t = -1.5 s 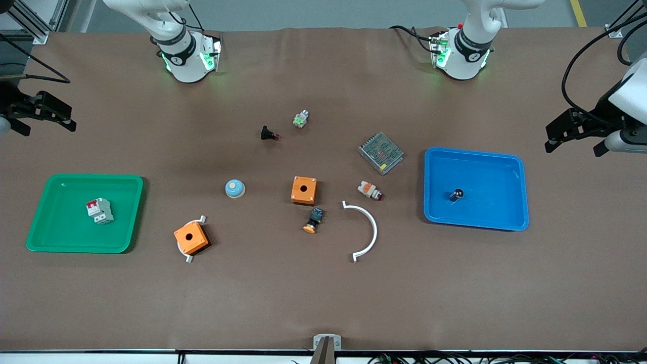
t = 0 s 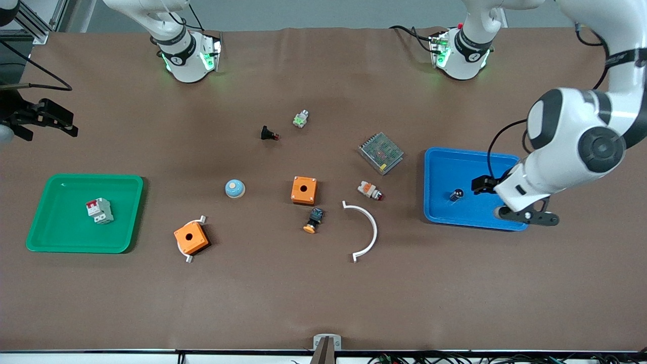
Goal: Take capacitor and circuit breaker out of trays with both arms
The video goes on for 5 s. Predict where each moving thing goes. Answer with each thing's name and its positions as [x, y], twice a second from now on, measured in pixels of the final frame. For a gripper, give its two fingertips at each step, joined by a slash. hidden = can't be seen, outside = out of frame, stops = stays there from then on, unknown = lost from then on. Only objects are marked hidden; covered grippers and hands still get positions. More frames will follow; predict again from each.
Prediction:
white and red circuit breaker: [99, 210] [99, 210] [99, 210] [99, 210] [99, 210] [99, 210] [94, 210] [85, 208] [145, 201] [215, 207] [246, 211]
small black cylindrical capacitor: [457, 194] hidden hidden hidden hidden [428, 221] [402, 223] [357, 225] [337, 222] [336, 223] [334, 227]
robot's left gripper: [477, 192]/[510, 197] [451, 198]/[480, 203] [445, 194]/[471, 198] [447, 192]/[465, 195] [451, 196]/[461, 197] [441, 214]/[452, 214] [398, 228]/[408, 226] [357, 231]/[367, 228] [339, 228]/[349, 226] [337, 228]/[347, 226] [331, 235]/[355, 230]
robot's right gripper: [35, 138]/[77, 134] [53, 163]/[91, 160] [51, 191]/[85, 189] [60, 205]/[89, 199] [77, 212]/[101, 204] [84, 214]/[103, 207] [91, 215]/[102, 210] [74, 211]/[87, 206] [136, 203]/[149, 202] [208, 202]/[220, 204] [240, 210]/[251, 211]

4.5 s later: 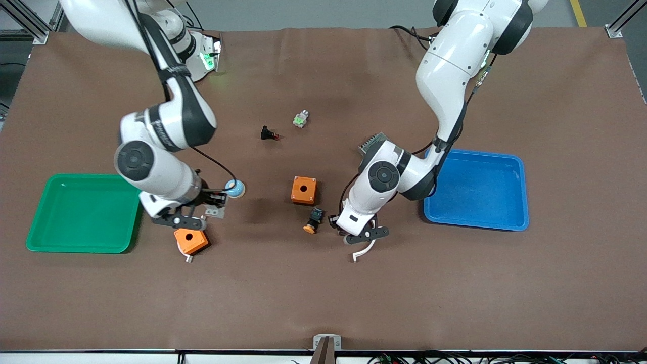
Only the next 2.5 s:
white and red circuit breaker: [215, 207] [246, 211] [253, 209] stops
robot's left gripper: [337, 228]/[347, 226] [331, 235]/[355, 230] [355, 239]/[384, 233] [406, 232]/[439, 225] [494, 198]/[533, 194] [522, 152]/[564, 152]
robot's right gripper: [208, 202]/[220, 204] [240, 210]/[251, 211] [244, 208]/[258, 210] [216, 211]/[244, 214] [118, 199]/[152, 197] [62, 156]/[100, 154]

